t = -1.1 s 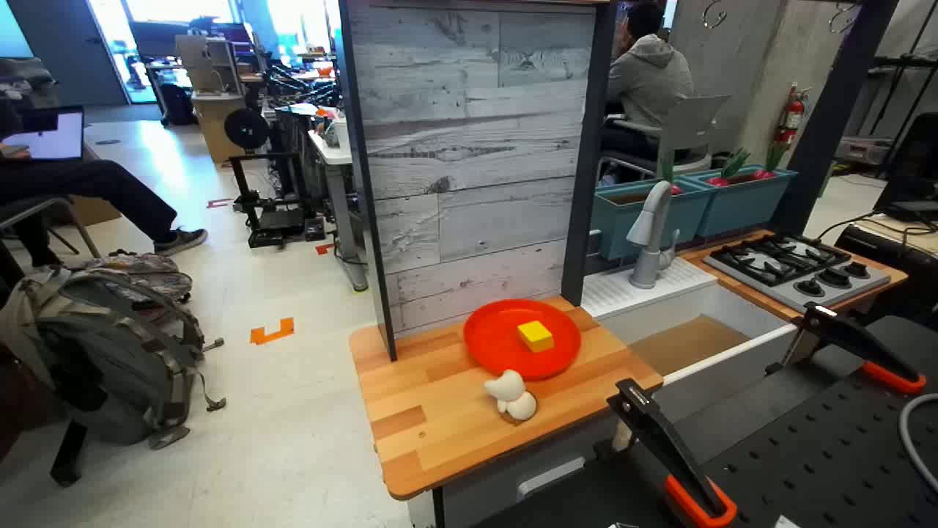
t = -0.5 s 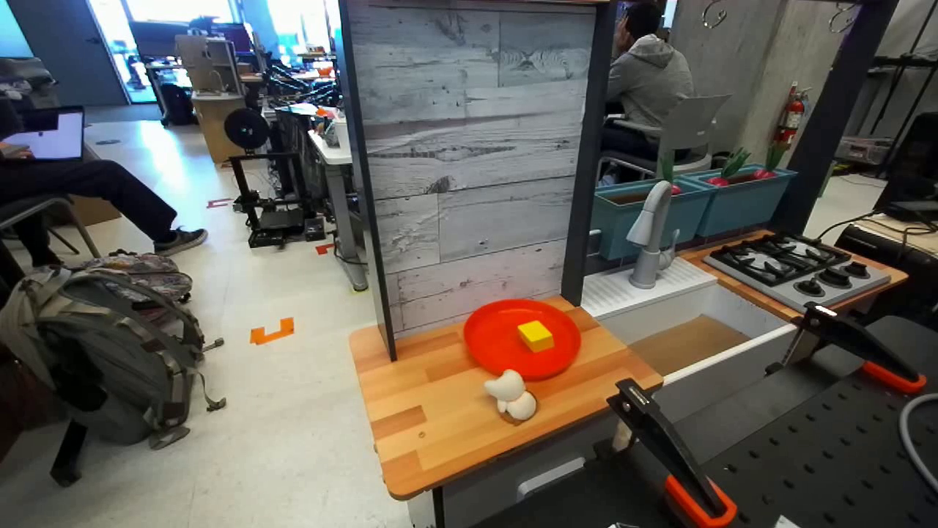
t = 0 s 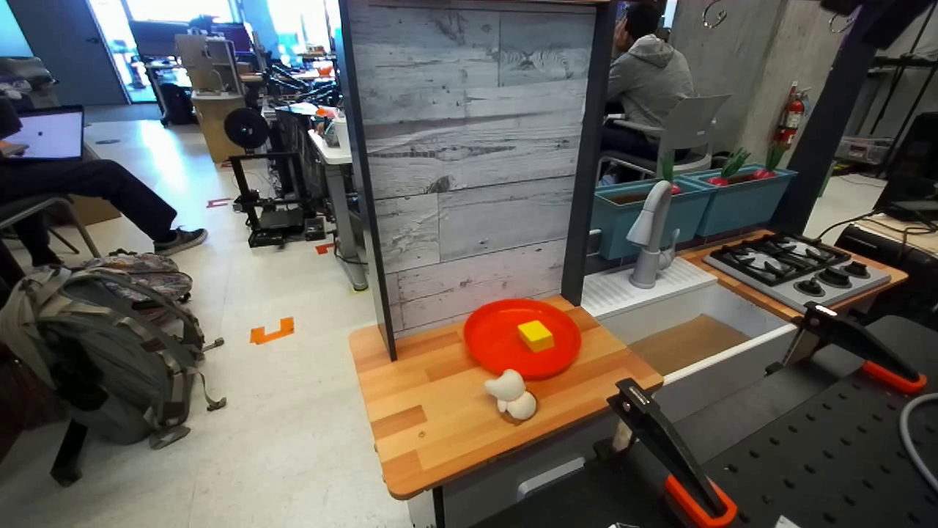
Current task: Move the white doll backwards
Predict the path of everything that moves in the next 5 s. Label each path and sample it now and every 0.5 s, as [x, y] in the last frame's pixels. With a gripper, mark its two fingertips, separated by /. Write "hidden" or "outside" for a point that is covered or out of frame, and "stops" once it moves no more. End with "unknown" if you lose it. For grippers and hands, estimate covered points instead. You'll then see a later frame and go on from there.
white plush doll: [510, 396] [510, 396] [510, 396] [510, 396] [510, 396] [510, 396] [507, 396] [503, 395] [463, 370] [446, 328] [451, 327]
gripper: [870, 46]/[834, 17] [710, 171]/[660, 166] [627, 244]/[572, 248] [623, 250]/[569, 256] [604, 291]/[550, 302] [565, 367]/[512, 389] [527, 399]/[490, 417] [510, 401]/[499, 407] [463, 376]/[453, 379] [446, 333]/[436, 335] [453, 332]/[443, 334]

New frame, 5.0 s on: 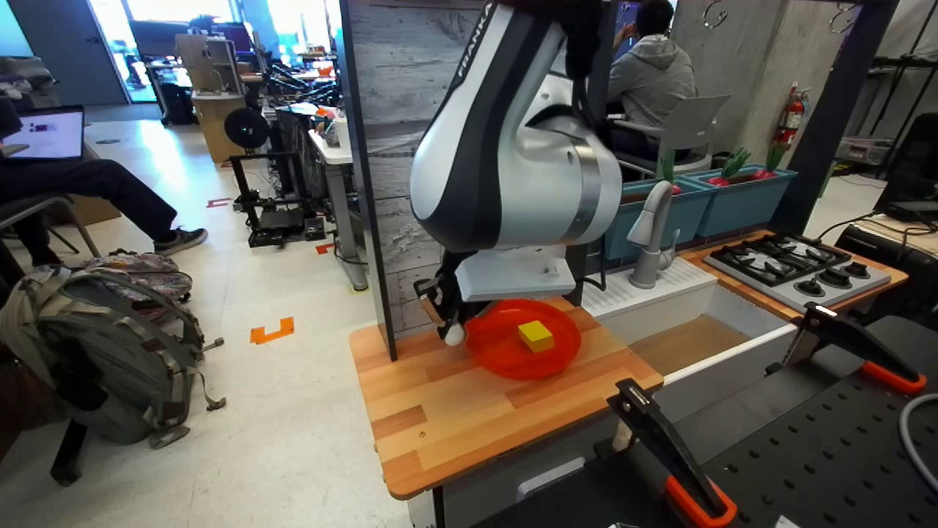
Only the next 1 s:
gripper: [453, 332]/[443, 334] [449, 348]/[439, 349] [453, 341]/[420, 345]

